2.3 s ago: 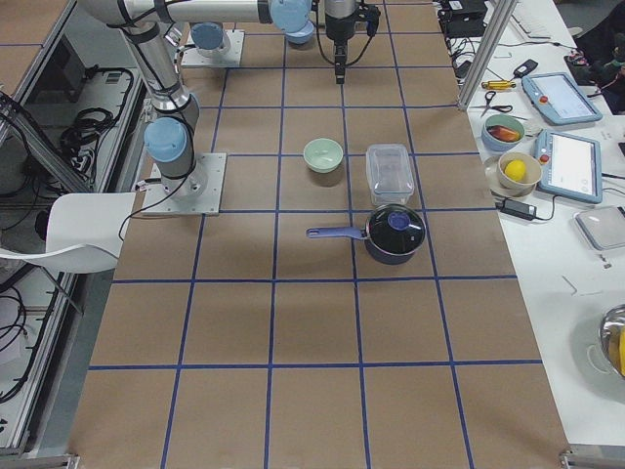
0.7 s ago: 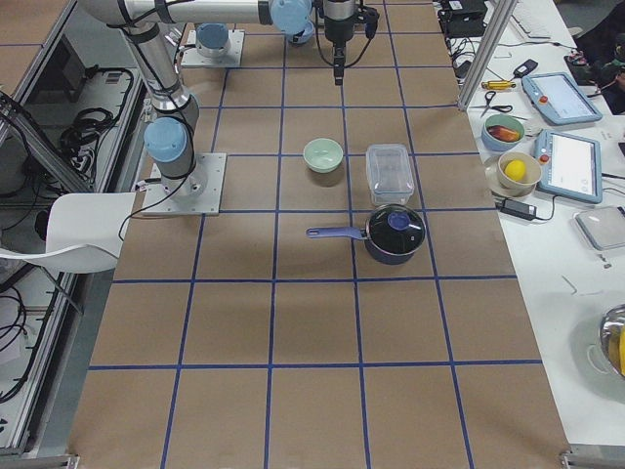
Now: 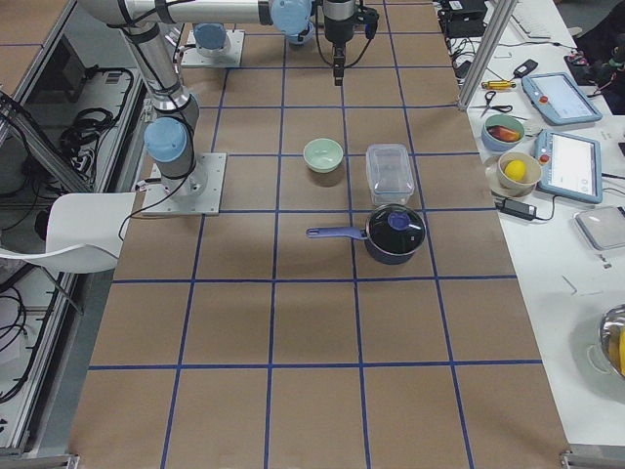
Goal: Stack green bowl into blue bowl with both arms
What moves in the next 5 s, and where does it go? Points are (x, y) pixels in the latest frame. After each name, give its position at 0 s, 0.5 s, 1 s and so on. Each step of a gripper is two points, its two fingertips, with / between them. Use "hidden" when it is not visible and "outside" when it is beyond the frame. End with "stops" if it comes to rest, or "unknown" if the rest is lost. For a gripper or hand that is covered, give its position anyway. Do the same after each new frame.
green bowl: (323, 155) (323, 155) (323, 155) (323, 155) (323, 155) (323, 155) (338, 128) (355, 96) (348, 95) (341, 94) (339, 94)
blue bowl: (300, 34) hidden hidden hidden hidden hidden hidden (339, 99) stops
right gripper: (338, 86)/(338, 82) (337, 107)/(337, 102) (335, 127)/(337, 123) (330, 162)/(332, 156) (326, 178)/(328, 172) (324, 172)/(327, 169) (338, 143)/(340, 140) (355, 109)/(357, 106) (350, 106)/(352, 103) (345, 103)/(346, 100) (344, 96)/(346, 92)
left gripper: (298, 41)/(300, 37) (310, 58)/(312, 54) (321, 75)/(323, 71) (338, 85)/(341, 81) outside outside outside outside outside outside outside

